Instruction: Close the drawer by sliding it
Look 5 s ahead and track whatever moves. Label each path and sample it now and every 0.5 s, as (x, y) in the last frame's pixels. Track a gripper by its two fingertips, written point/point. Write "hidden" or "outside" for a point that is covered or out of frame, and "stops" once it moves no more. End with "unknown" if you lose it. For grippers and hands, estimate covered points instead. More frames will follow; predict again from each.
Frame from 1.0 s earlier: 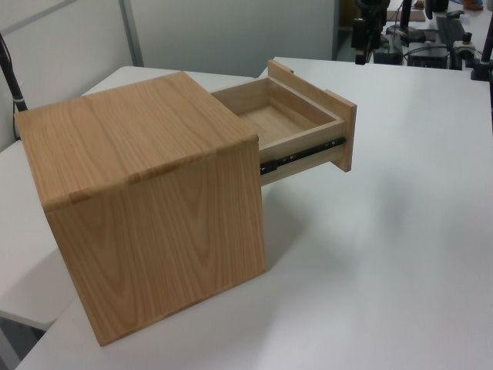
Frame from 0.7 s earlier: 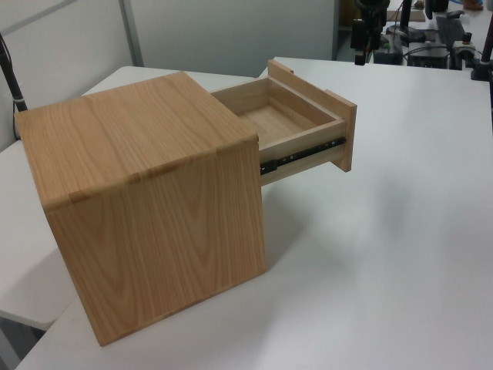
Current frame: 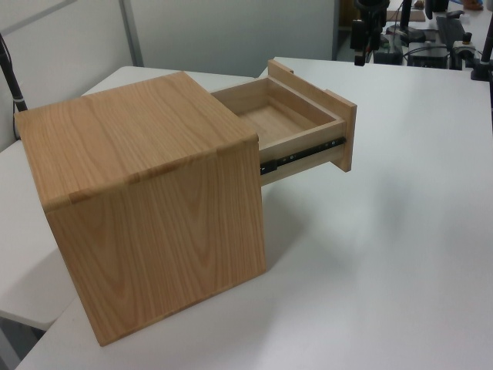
wooden drawer: (277, 124) (277, 124) (277, 124) (277, 124) (277, 124) (277, 124) (270, 127) (239, 137) (204, 149) hidden hidden
gripper: (373, 51)/(359, 66) (373, 52)/(359, 66) (373, 52)/(359, 67) (373, 53)/(360, 67) (362, 70)/(360, 75) (348, 97)/(349, 98) (322, 112)/(322, 112) (283, 129)/(283, 130) (248, 141)/(248, 142) (237, 137)/(237, 137) (237, 135)/(237, 136)

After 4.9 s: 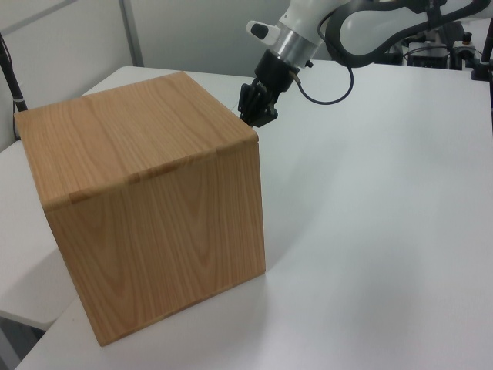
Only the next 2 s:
gripper: (237, 137)/(237, 137) (270, 121)/(270, 121) (332, 93)/(332, 93) (357, 62)/(355, 65) (370, 41)/(355, 54)

